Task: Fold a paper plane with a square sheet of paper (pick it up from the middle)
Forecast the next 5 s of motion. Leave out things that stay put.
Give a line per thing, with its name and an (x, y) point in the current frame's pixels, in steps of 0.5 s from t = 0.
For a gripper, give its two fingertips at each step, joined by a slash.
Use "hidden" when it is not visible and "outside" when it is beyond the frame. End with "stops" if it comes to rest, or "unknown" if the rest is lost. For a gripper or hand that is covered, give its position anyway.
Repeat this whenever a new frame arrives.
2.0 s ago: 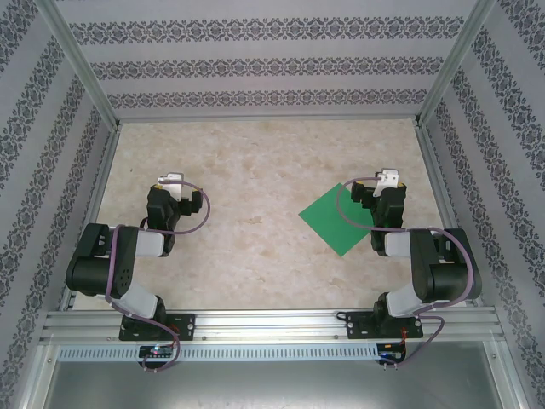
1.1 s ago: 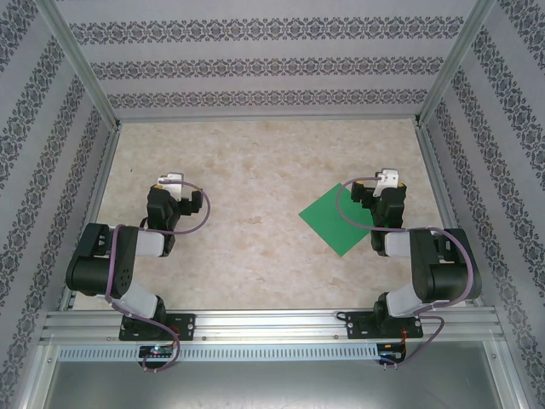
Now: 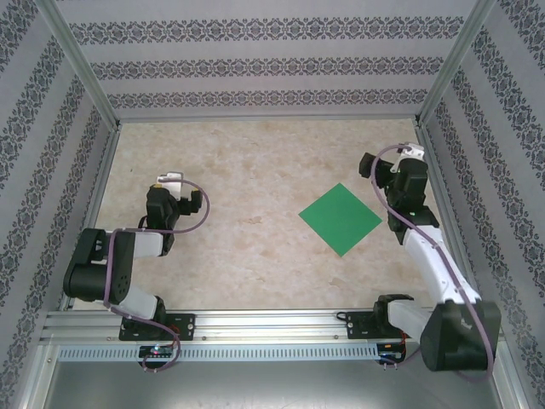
green square paper sheet: (341, 218) (341, 218) (339, 218) (337, 217) (312, 217) (312, 217) (302, 222) (295, 226) stops
robot's left gripper: (166, 186)/(195, 188) (155, 156)/(186, 151) (171, 180)/(197, 171) (181, 188)/(203, 177) (180, 192)/(203, 181) (182, 194)/(204, 184) (207, 215)/(227, 204) (215, 222)/(236, 212) (226, 225)/(248, 218) stops
robot's right gripper: (369, 156)/(398, 166) (326, 192)/(348, 202) (314, 218)/(338, 226) (307, 232)/(331, 239) (272, 224)/(293, 232) (286, 204)/(308, 213) (286, 221)/(308, 229) (272, 220)/(297, 226) (283, 226)/(309, 223) (277, 229)/(304, 224) (278, 233)/(305, 228)

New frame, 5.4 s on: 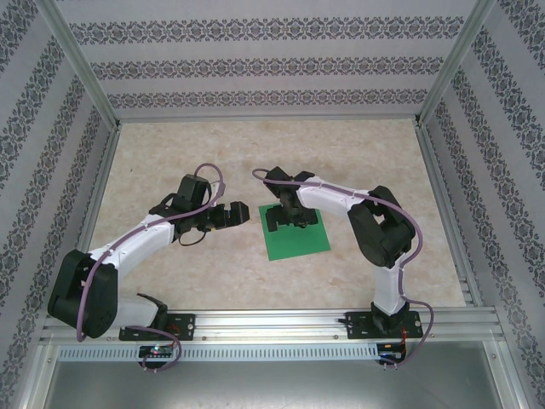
green square paper sheet: (293, 228) (293, 227) (291, 224) (279, 219) (260, 215) (270, 222) (277, 227) stops
robot's left gripper: (225, 222)/(248, 216) (225, 223)/(248, 217) (225, 222)/(248, 216) (223, 222)/(247, 216) (221, 217)/(245, 211) (223, 217)/(246, 211) (224, 218)/(247, 212) (223, 216)/(246, 210) (203, 210)/(229, 206) (219, 219)/(243, 215) (222, 220)/(245, 215)
robot's right gripper: (276, 228)/(304, 224) (275, 230)/(302, 226) (277, 229)/(298, 226) (266, 213)/(278, 214) (258, 211)/(269, 215) (271, 222)/(287, 228) (278, 223)/(296, 229) stops

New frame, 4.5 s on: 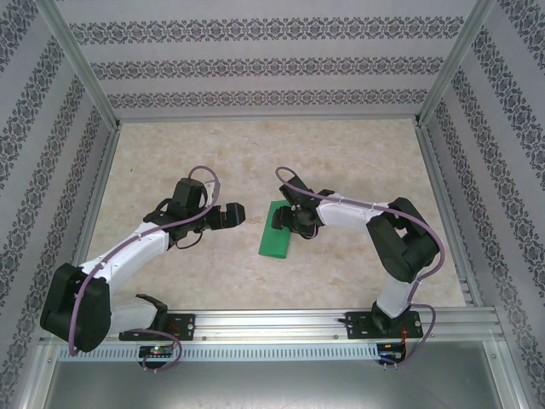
robot's left gripper: (219, 219)/(243, 214) (222, 220)/(245, 215) (222, 220)/(245, 216) (223, 220)/(246, 216) (228, 218)/(248, 213) (245, 216)/(252, 214) (264, 220)/(264, 219) (262, 219)/(262, 219) (255, 214)/(256, 214) (260, 217)/(261, 217) (263, 219)/(264, 219)

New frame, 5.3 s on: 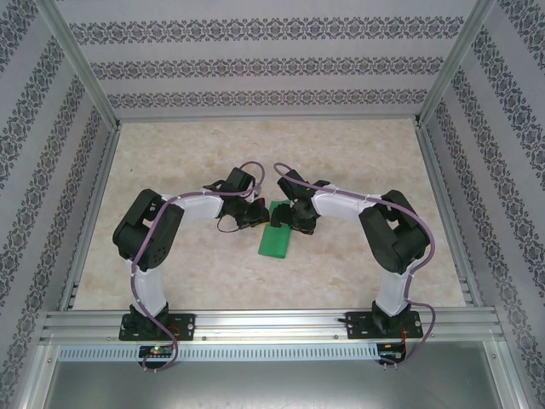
robot's left gripper: (268, 222)/(269, 222) (269, 223)/(269, 222) (268, 223)/(268, 223) (267, 223)/(268, 223) (267, 223)/(267, 223) (261, 206)/(263, 205) (258, 210)/(260, 209) (259, 211)/(261, 210) (261, 217)/(263, 217) (267, 220)/(268, 219) (270, 225)/(270, 224)

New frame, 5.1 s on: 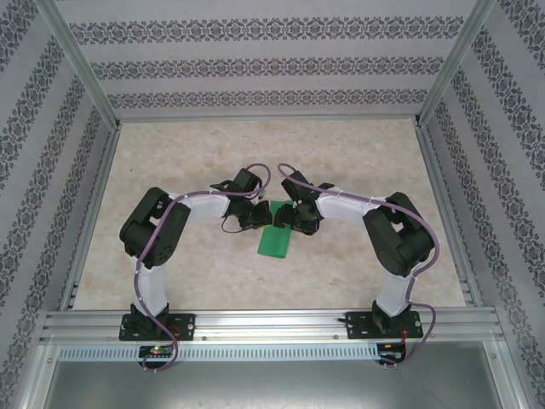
robot's right gripper: (279, 227)/(297, 232) (280, 220)/(294, 225) (276, 225)/(280, 226) (278, 231)/(283, 233) (279, 234)/(283, 236) (278, 237)/(282, 239) (274, 242)/(278, 244) (271, 246)/(276, 248) (272, 250)/(277, 253) (270, 255)/(275, 257) (278, 220)/(283, 223)

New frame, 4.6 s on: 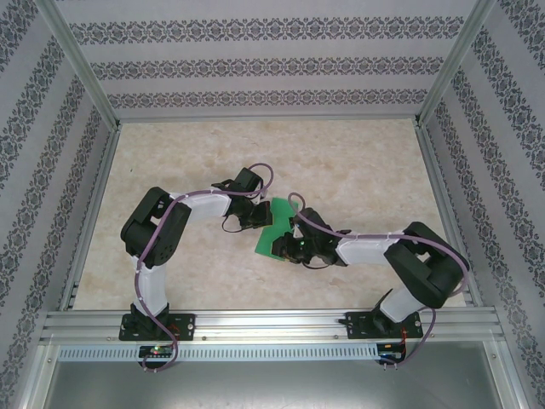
robot's right gripper: (272, 252)/(276, 254) (279, 224)/(284, 227) (281, 223)/(286, 226) (284, 223)/(290, 226) (282, 208)/(288, 211) (285, 214)/(290, 217) (287, 208)/(292, 212) (288, 199)/(293, 203) stops

